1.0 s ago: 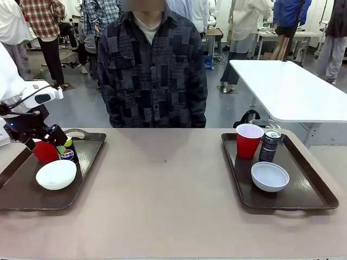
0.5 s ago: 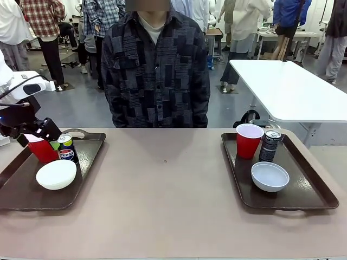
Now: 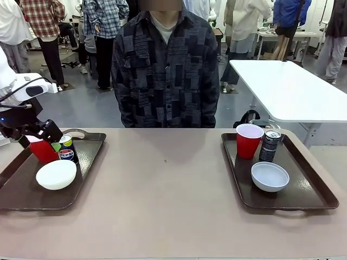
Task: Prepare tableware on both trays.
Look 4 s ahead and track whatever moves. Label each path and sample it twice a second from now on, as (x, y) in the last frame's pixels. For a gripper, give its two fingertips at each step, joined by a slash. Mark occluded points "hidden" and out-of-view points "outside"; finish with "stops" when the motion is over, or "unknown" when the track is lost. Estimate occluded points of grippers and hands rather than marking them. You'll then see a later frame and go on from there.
robot's left gripper: (57, 150)/(29, 146) (57, 151)/(30, 148) (35, 129)/(10, 138) (14, 110)/outside outside outside outside stops

